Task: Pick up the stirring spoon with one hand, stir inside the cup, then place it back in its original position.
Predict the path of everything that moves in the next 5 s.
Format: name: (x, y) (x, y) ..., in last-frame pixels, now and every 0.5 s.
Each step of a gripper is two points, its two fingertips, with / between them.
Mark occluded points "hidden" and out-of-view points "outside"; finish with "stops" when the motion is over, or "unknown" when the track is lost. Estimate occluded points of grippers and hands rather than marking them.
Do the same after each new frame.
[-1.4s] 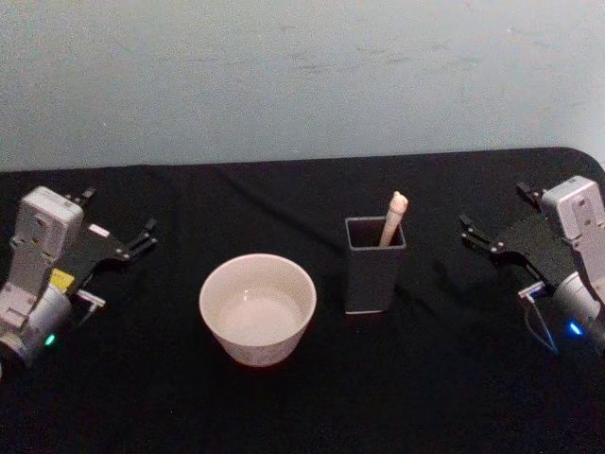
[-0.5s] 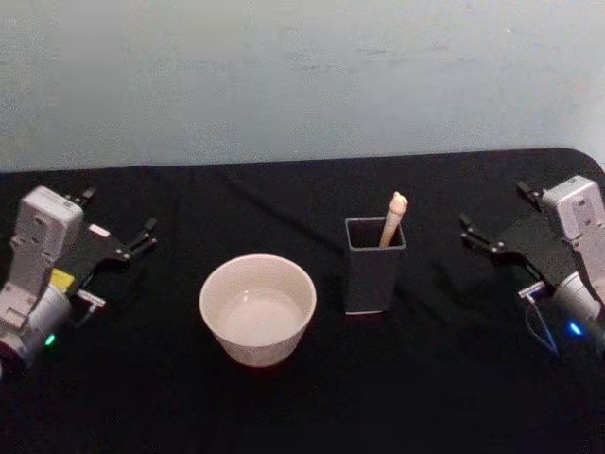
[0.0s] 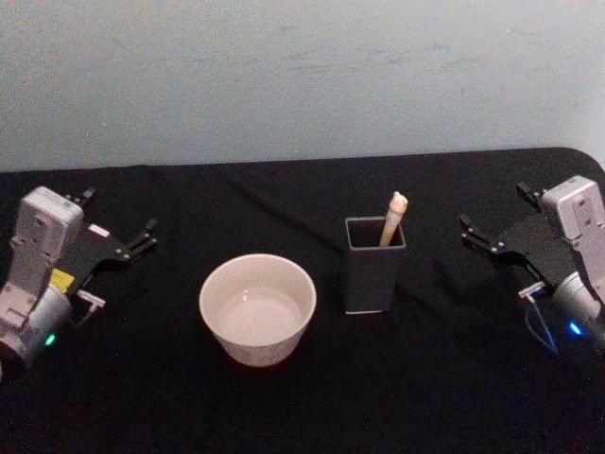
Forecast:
metal spoon with cream handle: (383, 246) (383, 246) (383, 246) (383, 246) (383, 246) (383, 246) (383, 246) (383, 246) (388, 245) (389, 234) (388, 203)
robot's right gripper: (468, 220)/(522, 189) (468, 220)/(522, 189) (462, 212)/(517, 182) (424, 221)/(472, 196) (385, 221)/(430, 199) (370, 214)/(416, 192) (373, 213)/(416, 192) (383, 208)/(406, 197) (391, 206)/(401, 201) (391, 199)/(402, 194) (391, 162)/(402, 156)

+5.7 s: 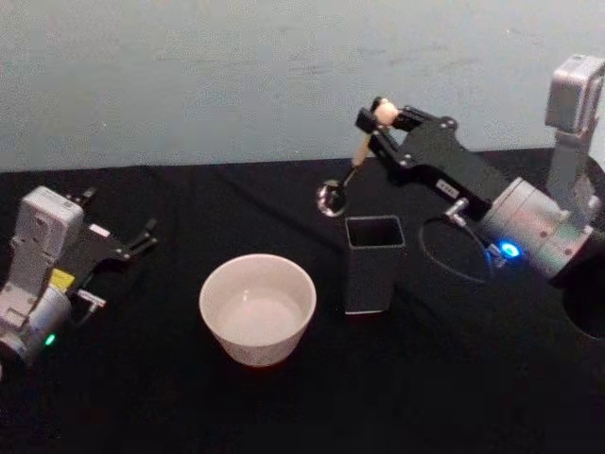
metal spoon with cream handle: (356, 161) (316, 202) (276, 244) (264, 260) (263, 264) (273, 271) (274, 280) (253, 274) (261, 262) (279, 266) (273, 295)
robot's right gripper: (368, 115)/(378, 107) (305, 154)/(314, 144) (270, 210)/(278, 198) (253, 231)/(261, 218) (246, 240)/(254, 228) (262, 237)/(270, 224) (264, 270)/(270, 256) (235, 254)/(243, 241) (250, 226)/(259, 215) (265, 231)/(272, 219) (264, 267)/(272, 254)

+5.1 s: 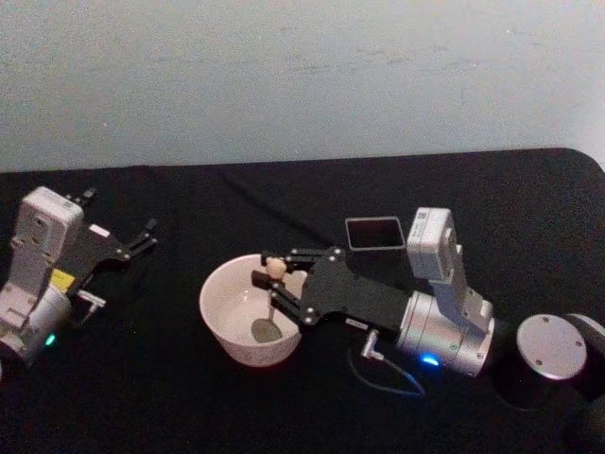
metal spoon with cream handle: (270, 302) (253, 274) (270, 262) (279, 270) (275, 304) (250, 292) (259, 272) (275, 271) (284, 280) (267, 299) (249, 279)
robot's right gripper: (257, 274)/(264, 261) (241, 241)/(249, 229) (257, 228)/(266, 217) (271, 233)/(279, 222) (265, 276)/(272, 263) (234, 265)/(242, 252) (248, 235)/(256, 223) (256, 233)/(265, 221) (277, 250)/(285, 238) (250, 275)/(258, 262) (235, 241)/(243, 229)

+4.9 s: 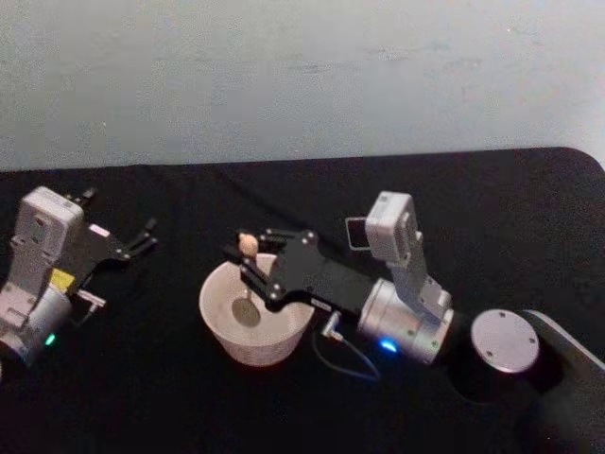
metal spoon with cream handle: (247, 282) (256, 266) (266, 250) (275, 235) (321, 184) (365, 173) (389, 189) (378, 214) (372, 236) (376, 245) (378, 245)
robot's right gripper: (232, 248)/(240, 236) (251, 230)/(260, 219) (254, 228)/(263, 217) (261, 200)/(271, 188) (309, 140)/(319, 127) (378, 121)/(389, 111) (381, 141)/(392, 132) (368, 171)/(379, 164) (365, 197)/(375, 190) (371, 205)/(382, 199) (373, 206)/(383, 200)

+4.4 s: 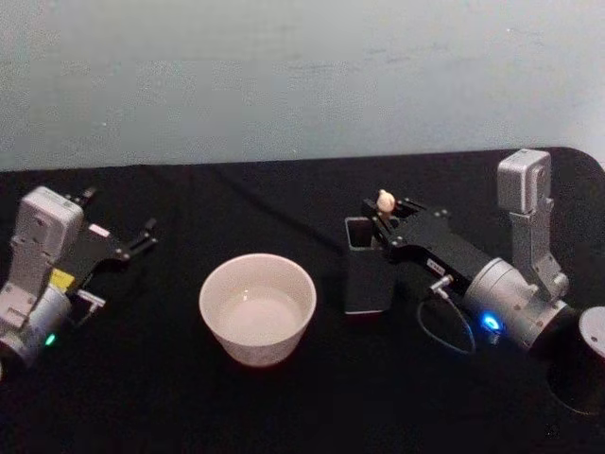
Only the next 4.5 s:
robot's right gripper: (370, 205)/(381, 199) (373, 206)/(383, 200) (365, 208)/(388, 195) (354, 214)/(398, 189) (367, 172)/(417, 148) (435, 173)/(491, 157) (418, 229)/(470, 211) stops

